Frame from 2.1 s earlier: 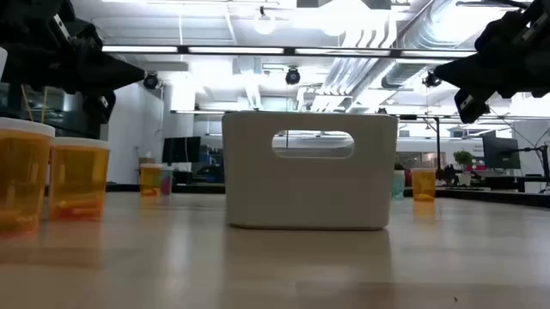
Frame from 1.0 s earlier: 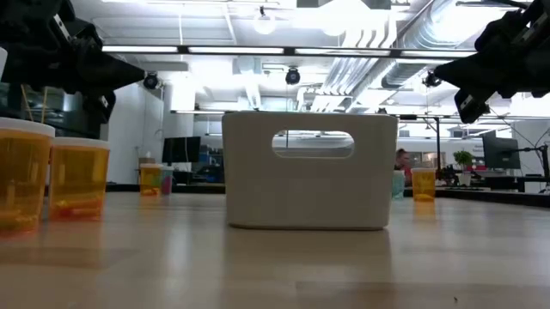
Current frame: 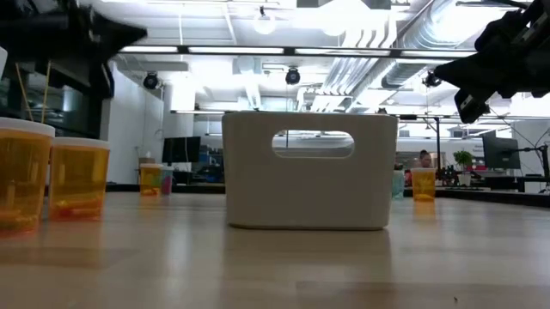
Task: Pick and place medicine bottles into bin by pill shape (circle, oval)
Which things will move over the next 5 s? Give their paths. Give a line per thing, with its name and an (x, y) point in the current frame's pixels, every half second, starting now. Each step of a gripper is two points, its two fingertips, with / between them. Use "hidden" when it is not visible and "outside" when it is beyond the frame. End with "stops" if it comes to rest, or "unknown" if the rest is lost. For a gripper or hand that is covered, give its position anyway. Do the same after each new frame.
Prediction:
amber pill bottle with white cap: (150, 179) (150, 179) (150, 179) (150, 179) (150, 179) (150, 179) (150, 179) (152, 162) (182, 97) (234, 27) (254, 4)
robot's left gripper: (149, 32)/(149, 29) (187, 51)/(196, 30) (155, 102)/(170, 96) (139, 144)/(143, 146) (148, 160)/(154, 164) (148, 170)/(153, 174) (148, 172)/(151, 175) (143, 163)/(145, 166) (173, 98)/(181, 95) (243, 14)/outside (248, 18)/outside

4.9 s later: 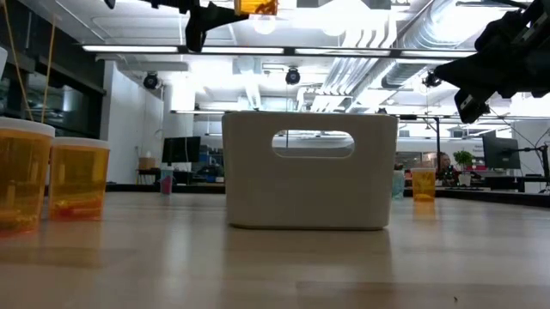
robot's left gripper: (249, 16)/outside (255, 64)/(262, 51) (253, 143)/(254, 142) (251, 158)/(250, 160) (248, 159)/(247, 161) (253, 145)/(255, 146) (265, 31)/(276, 12) (211, 32)/(216, 2) (195, 9)/outside stops
robot's right gripper: (435, 74)/(435, 74) (435, 74)/(435, 74) (435, 74)/(435, 74) (435, 74)/(435, 74) (435, 74)/(435, 74) (435, 74)/(435, 74) (435, 74)/(435, 74) (429, 55)/(429, 55) (424, 8)/(424, 9) (389, 20)/(397, 39) (405, 76)/(426, 88)

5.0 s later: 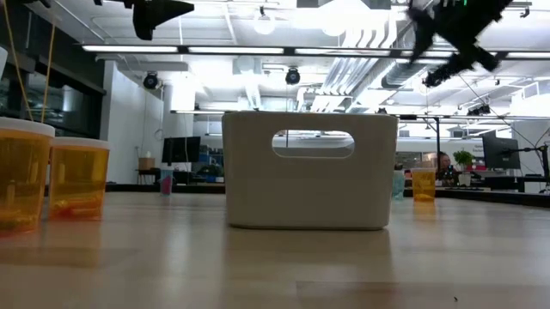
amber pill bottle with white cap: (424, 185) (424, 185) (425, 187) (428, 190) (429, 191) (429, 191) (429, 191) (429, 187) (429, 184) (422, 168) (332, 91)
robot's right gripper: (405, 76)/(426, 88) (409, 142)/(430, 145) (411, 168)/(429, 168) (412, 174)/(430, 173) (424, 165)/(430, 167) (433, 172)/(417, 169) (432, 185)/(412, 181) (436, 196)/(415, 193) (431, 196)/(415, 192) (419, 170)/(409, 169) (321, 69)/(324, 81)

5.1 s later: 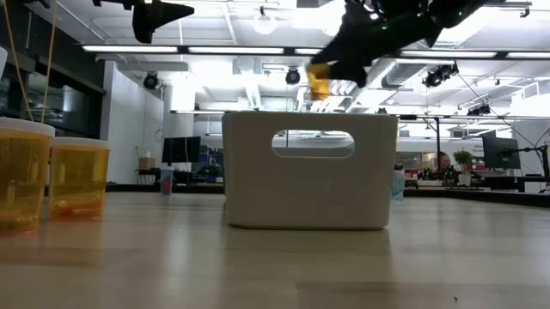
amber pill bottle with white cap: (318, 80) (287, 136) hidden hidden hidden hidden hidden hidden hidden hidden hidden
robot's right gripper: (311, 64)/(315, 76) (274, 122)/(284, 131) (274, 150)/(284, 157) (277, 158)/(290, 165) (277, 153)/(290, 161) (302, 27)/(310, 44) outside (330, 0)/(334, 19) (466, 34)/(475, 56) outside outside

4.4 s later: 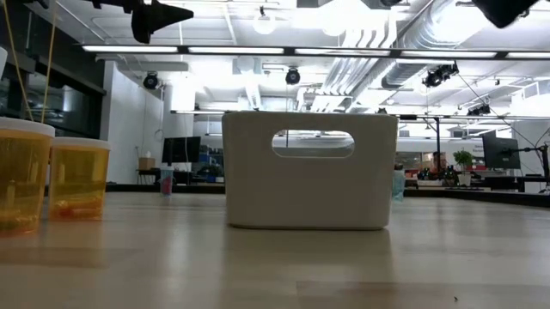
amber pill bottle with white cap: hidden hidden hidden hidden hidden hidden (309, 9) (310, 26) (316, 106) hidden hidden
robot's right gripper: outside outside outside outside outside (447, 21)/(462, 49) outside/(322, 14) (316, 6)/(321, 24) (318, 96)/(323, 101) (319, 154)/(321, 155) (317, 165)/(319, 165)

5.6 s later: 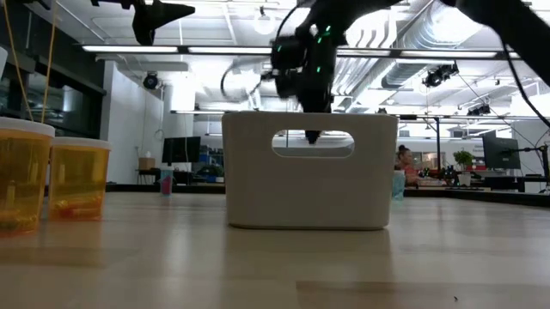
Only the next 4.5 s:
robot's left gripper: (196, 9)/outside (195, 11)/outside (195, 10)/outside (201, 18)/outside (190, 59)/(160, 40) (158, 111)/(98, 95) (138, 127)/(90, 98) (134, 131)/(94, 107) (124, 149)/(88, 128) (125, 156)/(83, 143)
robot's right gripper: (310, 139)/(313, 144) (295, 60)/(301, 80) (303, 8)/(301, 36) (300, 5)/(299, 33) (300, 7)/(300, 34) (304, 16)/(303, 43) (304, 19)/(304, 45) (304, 24)/(305, 49) stops

